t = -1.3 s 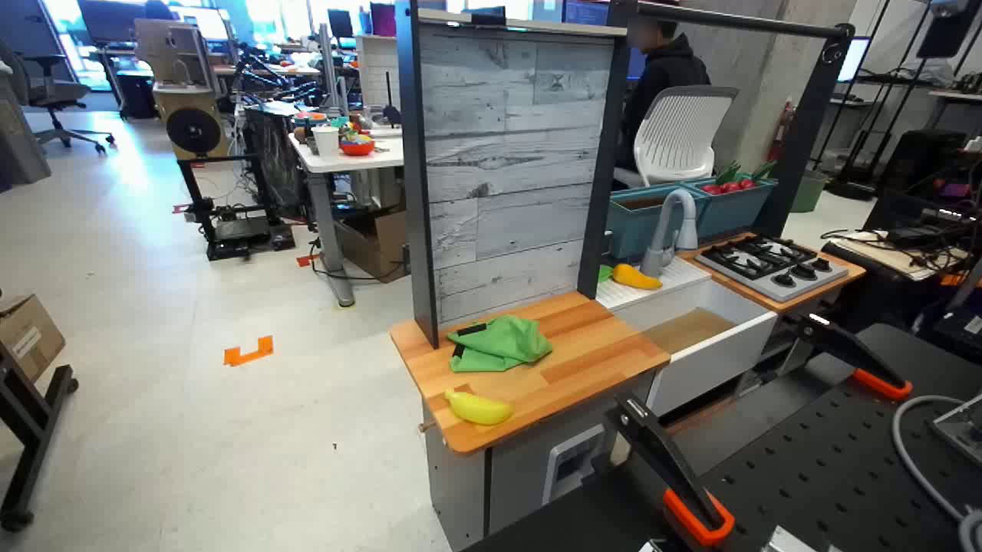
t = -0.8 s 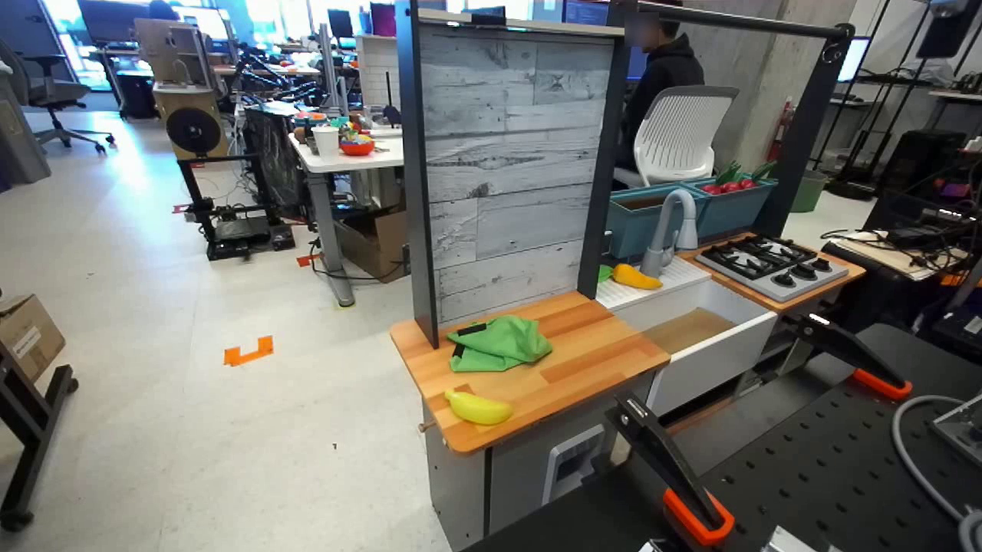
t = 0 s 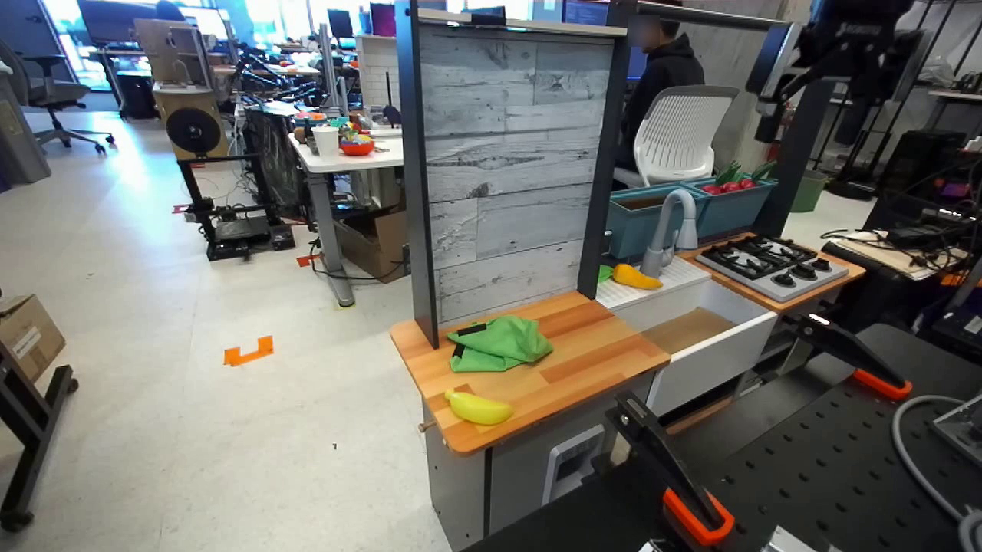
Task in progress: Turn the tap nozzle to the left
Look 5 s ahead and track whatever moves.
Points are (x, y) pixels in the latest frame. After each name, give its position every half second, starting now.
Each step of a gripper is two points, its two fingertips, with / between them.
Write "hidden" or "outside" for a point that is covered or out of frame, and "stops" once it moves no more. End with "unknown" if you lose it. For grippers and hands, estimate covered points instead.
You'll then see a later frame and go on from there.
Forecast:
grey toy faucet: (671, 228) (671, 228) (671, 228) (671, 228) (671, 228) (670, 228) (669, 228) (666, 229) (660, 230) (653, 228) (649, 227)
gripper: (838, 143)/(765, 143) (777, 180)/(715, 184) (744, 203)/(689, 205) (725, 214)/(675, 215) (709, 223)/(672, 224) (692, 226)/(678, 226) (689, 227)/(675, 227) (684, 226)/(670, 226) (666, 225)/(653, 223) (653, 222)/(639, 219) (621, 194)/(599, 185)

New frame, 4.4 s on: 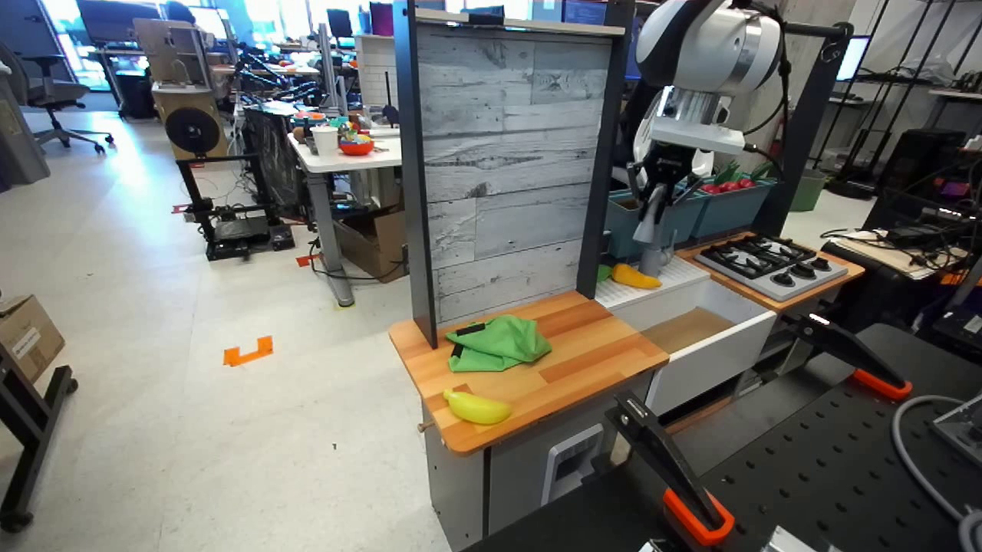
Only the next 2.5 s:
gripper: (655, 222)/(641, 220) (623, 202)/(606, 196) (626, 181)/(590, 161) (627, 181)/(588, 158) (636, 184)/(596, 161) (660, 191)/(618, 166)

